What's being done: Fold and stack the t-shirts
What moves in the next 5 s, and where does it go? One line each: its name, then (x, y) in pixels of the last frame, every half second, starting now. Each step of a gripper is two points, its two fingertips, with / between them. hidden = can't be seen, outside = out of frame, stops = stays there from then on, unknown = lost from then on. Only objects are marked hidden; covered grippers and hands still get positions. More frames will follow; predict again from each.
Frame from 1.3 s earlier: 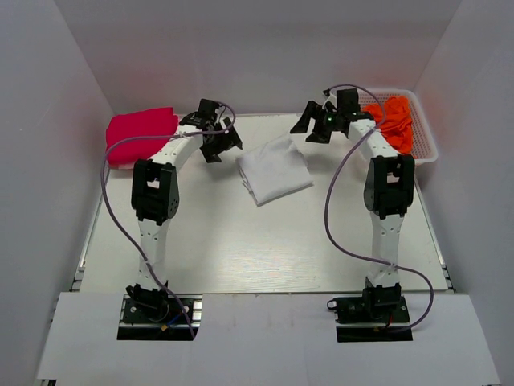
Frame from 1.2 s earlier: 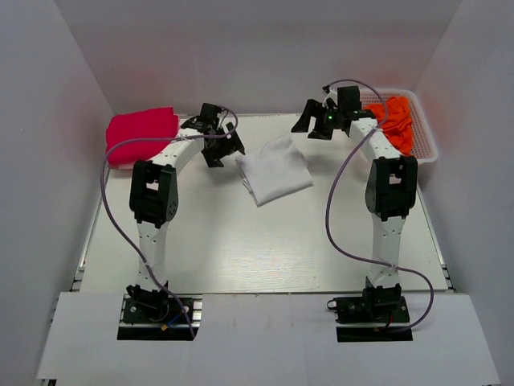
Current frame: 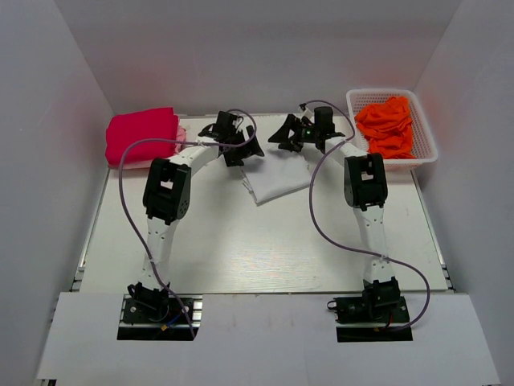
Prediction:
folded white t-shirt: (275, 170) (272, 181) (261, 197) (261, 197) (263, 197) (259, 195) (239, 171) (203, 133) (161, 121) (150, 122) (146, 128)
robot's left gripper: (244, 163)/(263, 155) (243, 163)/(262, 157) (227, 168)/(249, 163) (222, 189)/(244, 185) (232, 189)/(247, 188) (241, 189)/(241, 189) (230, 151)/(230, 151) (198, 109)/(198, 109) (153, 103)/(153, 103) (130, 106)/(130, 106) (116, 119)/(121, 118)
robot's right gripper: (269, 140)/(279, 146) (276, 155)/(286, 163) (280, 156)/(292, 162) (292, 168)/(307, 172) (304, 172)/(323, 174) (311, 174)/(332, 177) (312, 180)/(332, 183) (311, 181)/(331, 185) (310, 176)/(330, 180) (306, 167)/(326, 172) (303, 169)/(321, 175)

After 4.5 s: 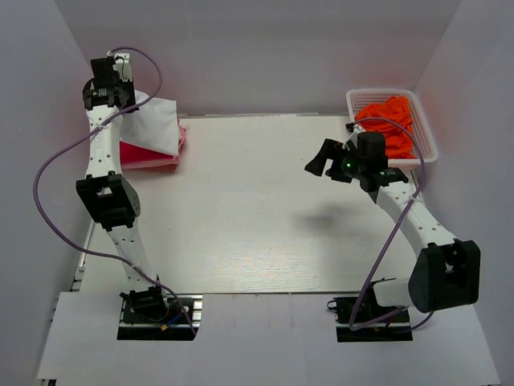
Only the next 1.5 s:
robot's left gripper: (130, 107)/(130, 107) (116, 119)/(121, 118) (104, 120)/(130, 116) (206, 167)/(232, 166)
robot's right gripper: (306, 167)/(326, 172) (303, 169)/(321, 175) (303, 169)/(321, 175) (310, 182)/(330, 188)

